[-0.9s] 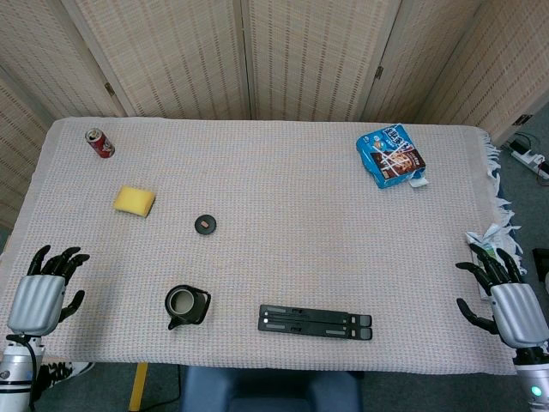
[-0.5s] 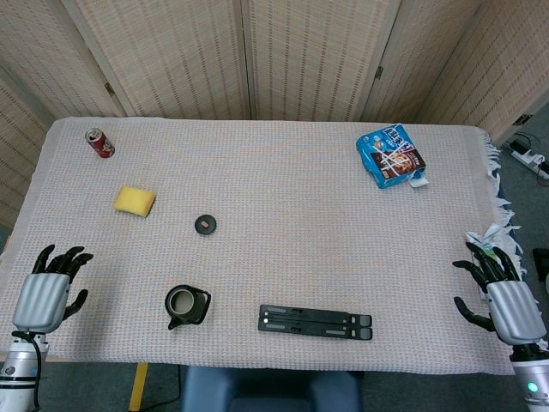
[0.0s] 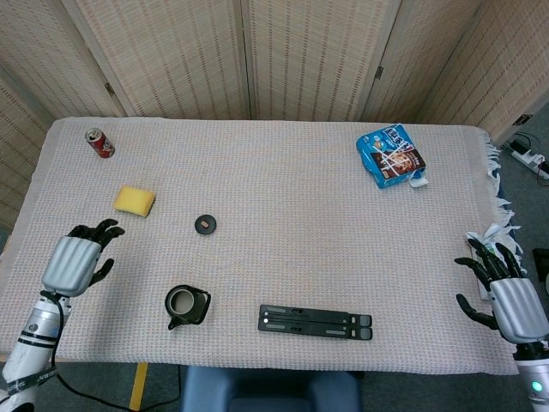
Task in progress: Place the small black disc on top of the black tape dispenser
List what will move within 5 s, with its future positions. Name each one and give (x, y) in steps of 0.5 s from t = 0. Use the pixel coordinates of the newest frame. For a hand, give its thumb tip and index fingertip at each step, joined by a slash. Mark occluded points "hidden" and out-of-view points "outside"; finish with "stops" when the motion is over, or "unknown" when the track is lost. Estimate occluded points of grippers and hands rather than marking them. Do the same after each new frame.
small black disc lid: (205, 225) (205, 225) (205, 225) (205, 225) (205, 225) (204, 225) (201, 229) (186, 245) (171, 273) (175, 294) (182, 301)
left robot hand: (112, 260)/(124, 231) (166, 240)/(182, 216) (186, 240)/(202, 221) (198, 238)/(212, 221) (201, 238)/(214, 222) (202, 235)/(212, 223) (198, 238)/(209, 226) (182, 253)/(196, 240) (167, 282)/(181, 268) (170, 303)/(186, 288) (177, 310)/(193, 294)
right robot hand: (458, 295)/(455, 260) (462, 298)/(460, 263) (465, 300)/(463, 264) (469, 301)/(467, 265) (471, 301)/(470, 265) (472, 300)/(471, 265) (469, 300)/(468, 264) (465, 299)/(463, 264) stops

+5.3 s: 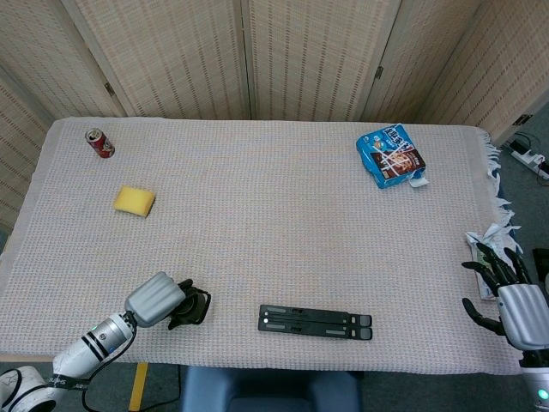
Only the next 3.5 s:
left robot hand: (178, 310)/(193, 294) (176, 311)/(197, 289) (170, 310)/(194, 280) (161, 313)/(184, 279) (153, 318)/(175, 284) (151, 313)/(171, 282) (130, 286)/(144, 258) (78, 275)/(81, 237)

